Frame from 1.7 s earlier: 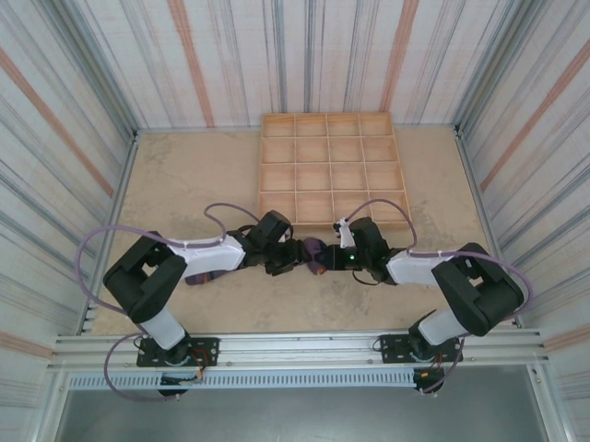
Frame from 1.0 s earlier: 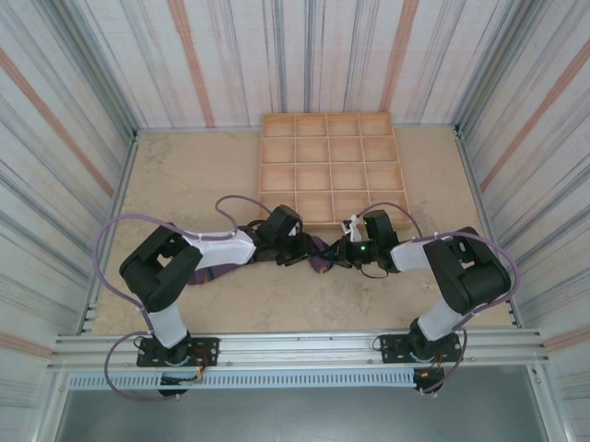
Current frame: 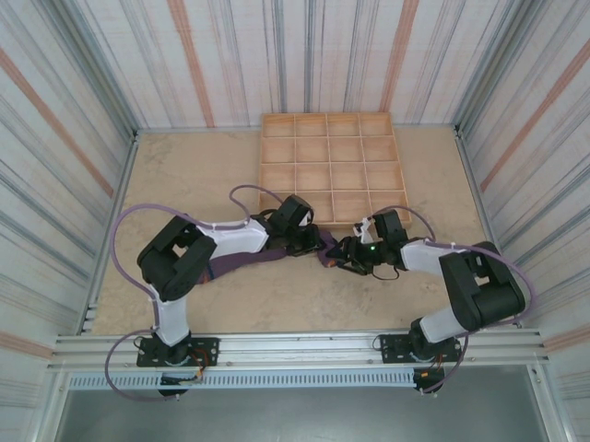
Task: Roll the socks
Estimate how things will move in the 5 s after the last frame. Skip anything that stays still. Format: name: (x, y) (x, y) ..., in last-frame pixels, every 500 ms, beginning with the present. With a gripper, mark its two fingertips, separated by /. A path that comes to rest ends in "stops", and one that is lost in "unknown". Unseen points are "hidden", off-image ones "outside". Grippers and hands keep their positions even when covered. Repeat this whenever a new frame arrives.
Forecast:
purple sock: (327, 248) (327, 250) (327, 253) (325, 253) (332, 247) (344, 238) (357, 228) (375, 205) (388, 198) (382, 202) (375, 205)
robot's left gripper: (320, 247)/(323, 246) (321, 248)/(323, 248) (320, 251)/(323, 251) (318, 253)/(321, 252) (309, 255)/(324, 251) (294, 256)/(320, 250) (283, 236)/(312, 237) (255, 233)/(286, 237) (239, 228)/(270, 232) (224, 233)/(255, 231) (231, 240)/(260, 237)
robot's right gripper: (327, 255)/(338, 264) (330, 246)/(348, 255) (324, 244)/(338, 251) (325, 249)/(329, 250) (328, 253)/(329, 253) (342, 254)/(344, 255) (360, 225)/(362, 226) (375, 196)/(377, 197) (390, 192)/(393, 193) (382, 199)/(384, 199) (375, 203)/(377, 204)

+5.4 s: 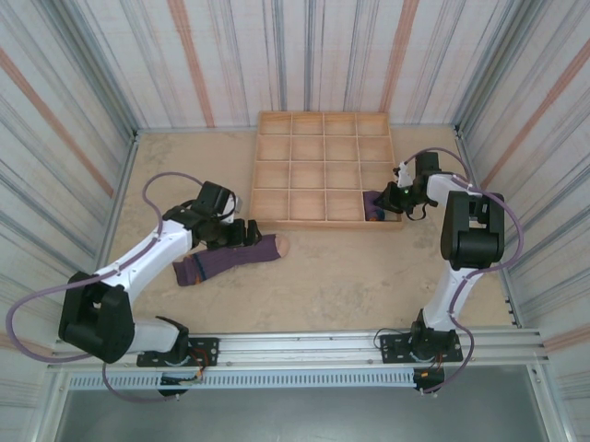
purple sock: (230, 256) (230, 256) (230, 256) (230, 256) (230, 256) (233, 258) (245, 262) (245, 263) (245, 263) (245, 263) (255, 274)
robot's left gripper: (231, 242)/(260, 238) (226, 246)/(255, 240) (196, 256)/(224, 242) (176, 256)/(205, 240) (177, 257)/(204, 241) (182, 270)/(209, 252) (208, 288)/(234, 268) (203, 285)/(231, 264) (197, 263)/(224, 247) (211, 270)/(237, 255) (222, 288)/(247, 270)
robot's right gripper: (373, 203)/(377, 205) (369, 194)/(387, 202) (342, 198)/(370, 200) (318, 241)/(346, 239) (317, 246)/(345, 243) (317, 244)/(345, 241) (314, 248)/(342, 243) (300, 264)/(323, 257) (299, 262)/(322, 254) (300, 263)/(323, 255) (294, 272)/(317, 262)

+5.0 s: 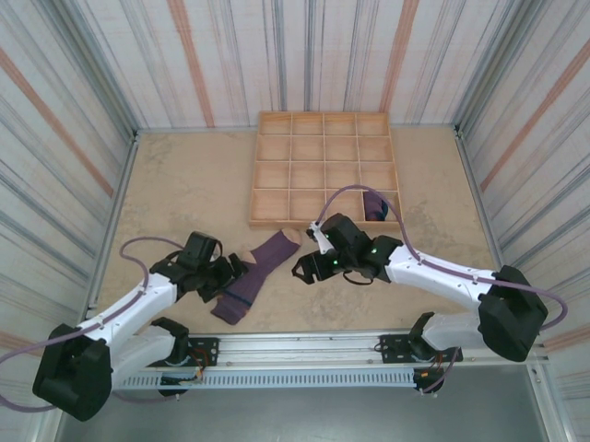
robot's left gripper: (223, 289)/(247, 271) (215, 285)/(239, 264) (211, 287)/(235, 265) (210, 290)/(233, 267) (210, 279)/(231, 255) (209, 278)/(231, 254) (208, 278)/(230, 254) (209, 278)/(230, 254) (210, 278)/(231, 254) (211, 278)/(230, 256) (211, 281)/(231, 258)
robot's right gripper: (294, 272)/(317, 262) (255, 295)/(278, 283) (227, 306)/(249, 296) (226, 321)/(246, 303) (239, 320)/(249, 302) (234, 333)/(240, 320) (230, 328)/(234, 318) (231, 325)/(235, 318) (235, 318)/(235, 317) (237, 311)/(237, 311) (242, 309)/(242, 309)

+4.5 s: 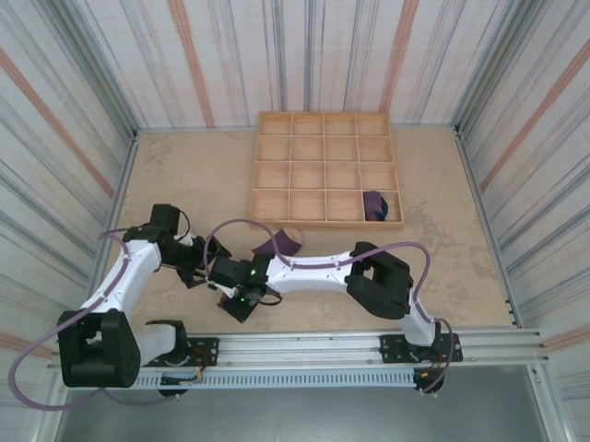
robot's left gripper: (211, 278)/(230, 256) (211, 281)/(231, 258) (212, 283)/(229, 262) (217, 288)/(234, 271) (226, 300)/(237, 289) (227, 296)/(235, 288) (228, 301)/(236, 292) (228, 299)/(237, 290) (227, 300)/(236, 292) (230, 296)/(236, 291) (232, 293)/(234, 291)
robot's right gripper: (237, 311)/(237, 311) (242, 309)/(242, 309) (249, 304)/(249, 303) (250, 298)/(250, 298) (250, 297)/(250, 297) (251, 297)/(251, 297) (250, 297)/(250, 297) (250, 297)/(250, 297) (250, 297)/(250, 297) (248, 298)/(248, 298) (251, 292)/(259, 289)

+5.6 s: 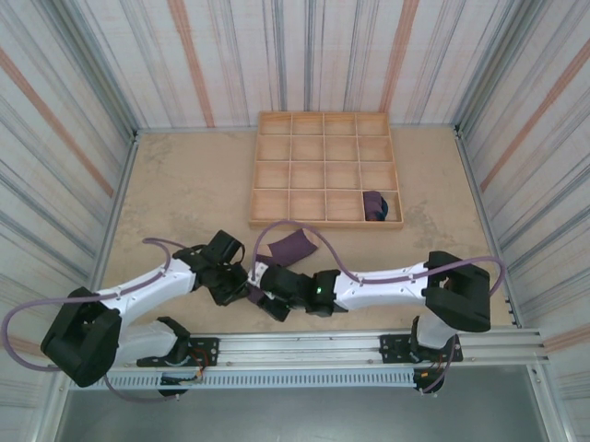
robot's left gripper: (247, 294)/(248, 293) (250, 294)/(251, 293) (250, 294)/(251, 293) (249, 294)/(251, 292) (249, 293)/(250, 291) (236, 293)/(247, 280) (236, 291)/(248, 279) (241, 289)/(251, 279) (247, 281)/(254, 274) (252, 283)/(258, 278) (256, 276)/(261, 272)
robot's right gripper: (259, 304)/(269, 289) (254, 309)/(260, 292) (256, 307)/(261, 293) (258, 305)/(262, 293) (259, 299)/(260, 297) (255, 296)/(257, 294) (255, 291)/(256, 289) (260, 285)/(261, 285) (266, 280)/(267, 280) stops

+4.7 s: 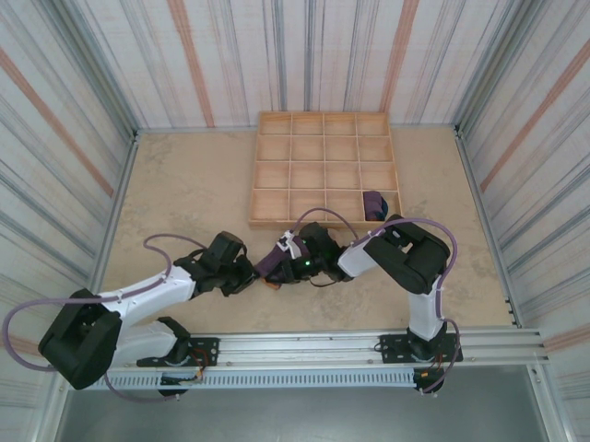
purple sock: (287, 256) (290, 254) (290, 254) (290, 257) (290, 258) (290, 259) (291, 260) (293, 261) (295, 261) (296, 261) (300, 259)
robot's left gripper: (253, 280)/(259, 275) (257, 275)/(263, 271) (256, 272)/(266, 265) (262, 266)/(273, 263) (269, 261)/(276, 260) (272, 260)/(278, 260) (278, 260)/(278, 260) (275, 264)/(275, 264) (273, 264)/(275, 264) (257, 265)/(272, 262) (258, 289)/(270, 283)
robot's right gripper: (268, 280)/(269, 280) (270, 277)/(271, 277) (273, 274)/(274, 275) (273, 280)/(274, 280) (274, 282)/(275, 282) (274, 283)/(276, 283) (276, 284)/(277, 284) (281, 286)/(282, 286) (282, 285)/(284, 285) stops

